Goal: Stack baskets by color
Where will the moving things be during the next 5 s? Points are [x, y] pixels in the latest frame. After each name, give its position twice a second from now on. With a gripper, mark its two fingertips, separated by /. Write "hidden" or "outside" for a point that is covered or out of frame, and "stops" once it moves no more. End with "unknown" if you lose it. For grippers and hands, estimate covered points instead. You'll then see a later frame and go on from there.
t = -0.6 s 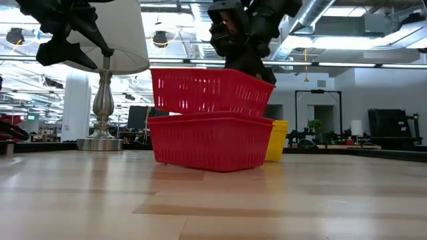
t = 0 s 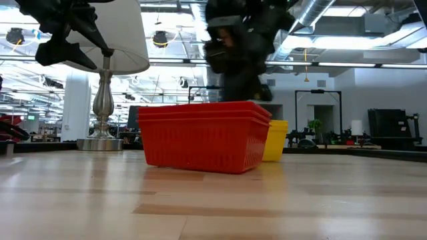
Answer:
robot's left gripper: [95, 68]/[106, 52] [103, 41]/[111, 21] outside outside [99, 23]/outside [113, 63]/[104, 42] [116, 64]/[108, 46] stops
robot's right gripper: [228, 105]/[232, 110] [213, 27]/[218, 39] outside outside [352, 5]/[343, 18] [346, 42]/[338, 54] [345, 51]/[338, 62] stops

